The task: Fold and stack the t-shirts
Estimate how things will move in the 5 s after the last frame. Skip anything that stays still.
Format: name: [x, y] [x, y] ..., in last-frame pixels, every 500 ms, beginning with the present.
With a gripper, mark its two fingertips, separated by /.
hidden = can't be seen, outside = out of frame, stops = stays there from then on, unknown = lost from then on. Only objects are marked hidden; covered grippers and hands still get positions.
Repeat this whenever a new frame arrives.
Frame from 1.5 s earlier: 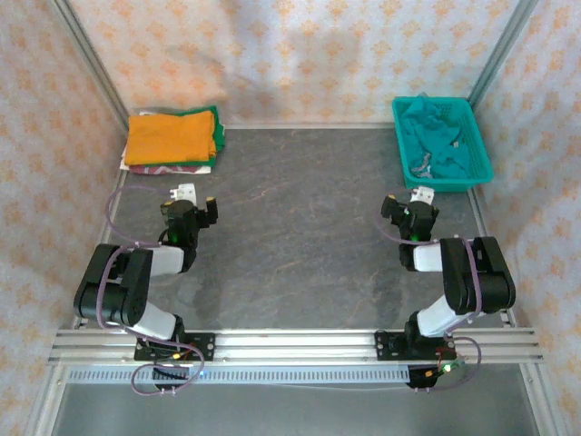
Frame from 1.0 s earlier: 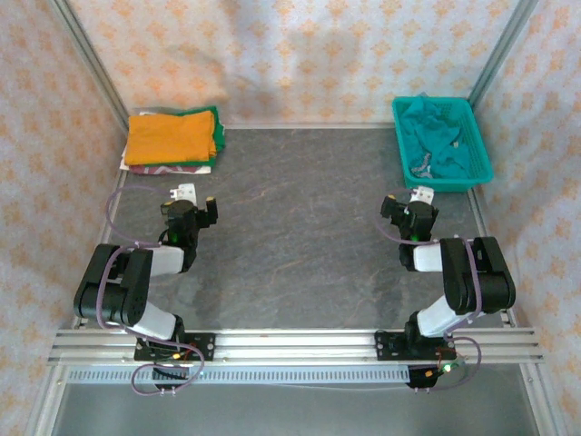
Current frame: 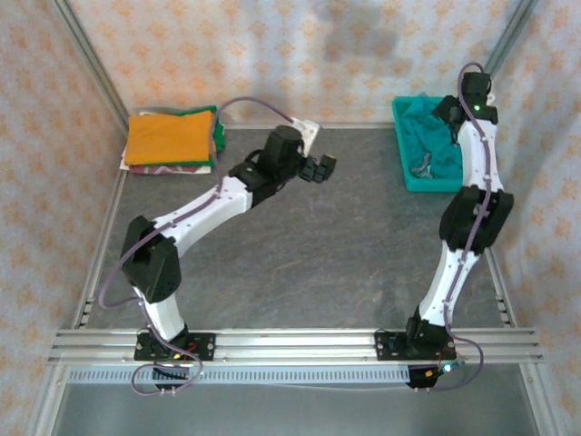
teal t-shirt: [433, 141] [433, 141] [433, 141] [433, 141] [433, 141] [433, 141] [435, 136] [438, 127] [389, 113] [285, 227] [283, 223]
robot's left gripper: [298, 143]/[328, 157] [294, 172]/[323, 187] [282, 164]/[313, 178] [264, 146]/[299, 160] [263, 175]/[295, 189] [263, 182]/[295, 196] [266, 184]/[297, 198] [263, 179]/[295, 192] [240, 168]/[275, 180] [223, 191]/[256, 198] [219, 212]/[248, 213]
robot's right gripper: [443, 112]/[465, 130] [411, 144]/[427, 159] [424, 128]/[424, 128] [467, 28]/[467, 28] [424, 118]/[431, 124] [407, 139]/[424, 153] [416, 144]/[418, 146] [448, 87]/[448, 87] [394, 44]/[394, 44] [334, 145]/[354, 150] [298, 231]/[315, 229]

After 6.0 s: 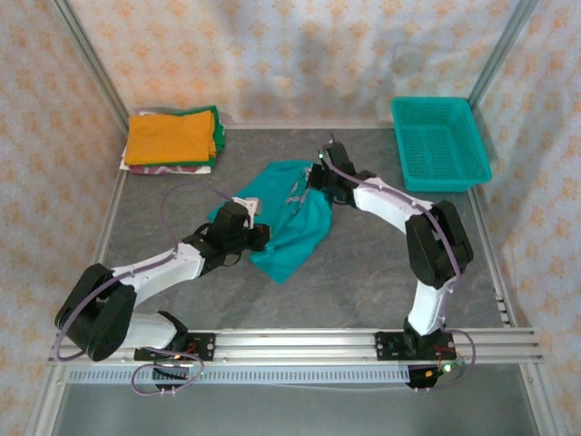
teal t-shirt: [279, 215] [286, 210] [289, 209] [289, 209] [288, 209] [286, 209] [280, 206] [269, 201] [277, 206] [284, 200] [287, 200]
robot's left gripper: [268, 230]/[268, 230] [219, 218]/[239, 215] [219, 241]/[235, 238] [223, 238]/[223, 238] [205, 224]/[205, 224] [200, 226]/[200, 226] [189, 218]/[189, 218] [162, 192]/[162, 192] [143, 162]/[143, 162] [146, 122]/[146, 122] [163, 125]/[186, 126]
robot's right gripper: [314, 177]/[316, 177] [307, 213]/[325, 210] [283, 284]/[296, 269] [283, 273]/[286, 268] [284, 263]/[284, 263] [280, 277]/[287, 267] [295, 251]/[295, 251] [340, 197]/[340, 197] [419, 148]/[419, 148] [417, 80]/[417, 80] [335, 66]/[361, 63]

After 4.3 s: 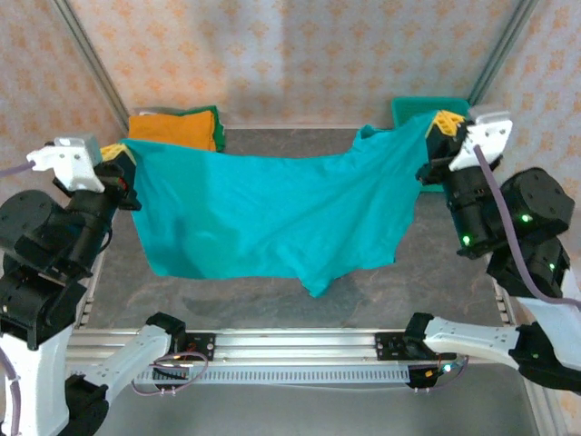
teal t-shirt: [280, 207] [290, 190] [283, 216] [281, 226] [281, 226] [288, 220] [301, 208] [304, 205] [304, 205] [302, 193] [300, 188]
robot's left gripper: [125, 143]/[125, 143] [163, 111]/[164, 111] [155, 146]/[183, 143] [200, 204]/[220, 202] [220, 203]/[238, 201] [243, 192]/[261, 191] [250, 170]/[267, 168] [225, 183]/[244, 180] [217, 219]/[235, 216] [205, 222]/[225, 217] [206, 223]/[225, 218]
robot's right gripper: [435, 114]/[435, 114] [374, 56]/[374, 56] [328, 106]/[363, 101] [343, 180]/[343, 180] [344, 188]/[344, 188] [366, 185]/[366, 185] [364, 156]/[366, 157] [360, 176]/[361, 176] [357, 197]/[357, 197] [340, 169]/[340, 169] [367, 176]/[375, 181]

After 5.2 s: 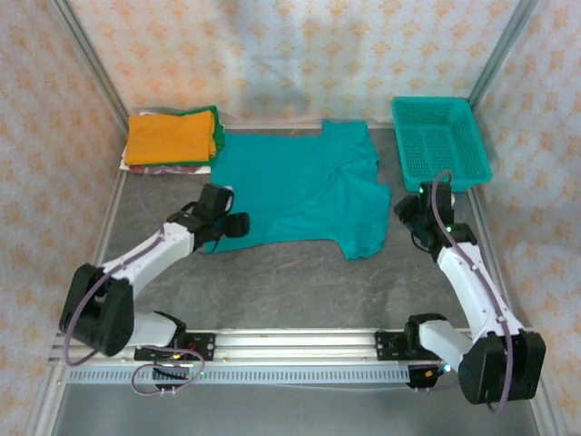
robot's left gripper: [221, 224]/[243, 223] [231, 231]/[252, 234] [230, 237]/[250, 239] [230, 237]/[251, 239] [229, 237]/[250, 239] [225, 234]/[247, 236] [215, 229]/[238, 229] [198, 245]/[217, 240] [206, 252]/[216, 249] [213, 247]/[213, 247] [214, 246]/[214, 246]
robot's right gripper: [402, 206]/[411, 215] [379, 250]/[385, 258] [378, 251]/[380, 254] [379, 234]/[381, 238] [382, 235]/[382, 235] [390, 233]/[390, 233] [399, 239]/[404, 245] [389, 245]/[399, 254] [393, 249]/[403, 260] [385, 254]/[395, 264] [382, 266]/[389, 274]

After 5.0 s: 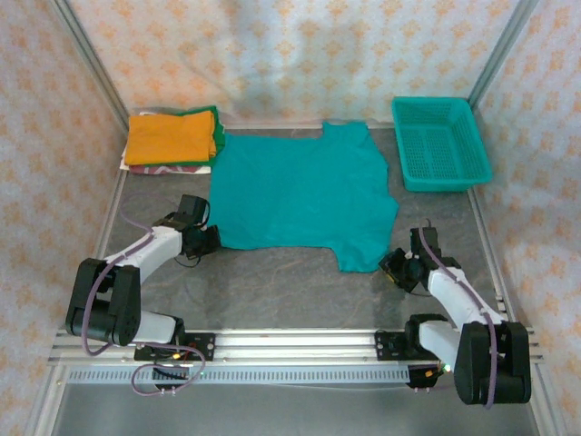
robot's left gripper: [214, 246]/[214, 246] [215, 246]/[215, 246] [215, 245]/[215, 245] [209, 246]/[209, 246] [205, 244]/[205, 244] [206, 251]/[206, 251] [208, 228]/[208, 228] [207, 216]/[207, 216] [207, 213]/[207, 213] [207, 211]/[207, 211] [208, 198]/[209, 198]
robot's right gripper: [382, 266]/[389, 274] [384, 255]/[389, 261] [387, 255]/[388, 255] [394, 251]/[394, 251] [397, 246]/[397, 246] [398, 252]/[398, 252] [395, 213]/[395, 213] [393, 202]/[393, 202] [390, 197]/[390, 197] [388, 190]/[388, 190] [387, 178]/[388, 179]

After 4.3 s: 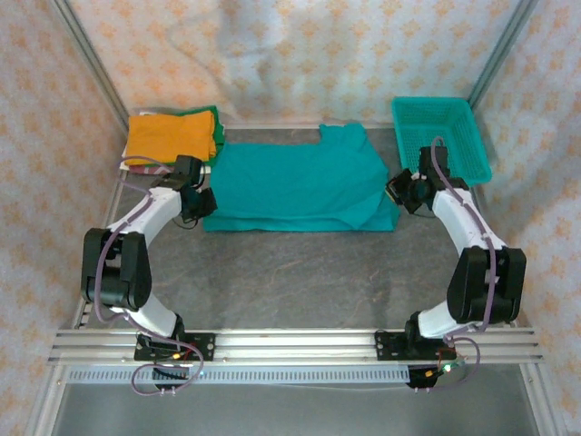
teal t-shirt: [302, 184] [303, 183] [303, 183] [303, 182] [302, 183] [299, 193] [298, 207] stops
robot's left gripper: [207, 210]/[207, 210] [206, 206]/[206, 206] [195, 180]/[209, 175] [207, 218]/[219, 215] [220, 210]/[230, 206] [213, 229]/[223, 225] [213, 240]/[224, 236] stops
robot's right gripper: [389, 191]/[389, 191] [388, 186]/[388, 186] [385, 150]/[389, 158] [373, 201]/[378, 207] [368, 212]/[369, 213] [372, 228]/[372, 228] [376, 225]/[379, 229] [358, 228]/[363, 235] [351, 229]/[353, 233] [352, 223]/[352, 223] [342, 198]/[343, 199]

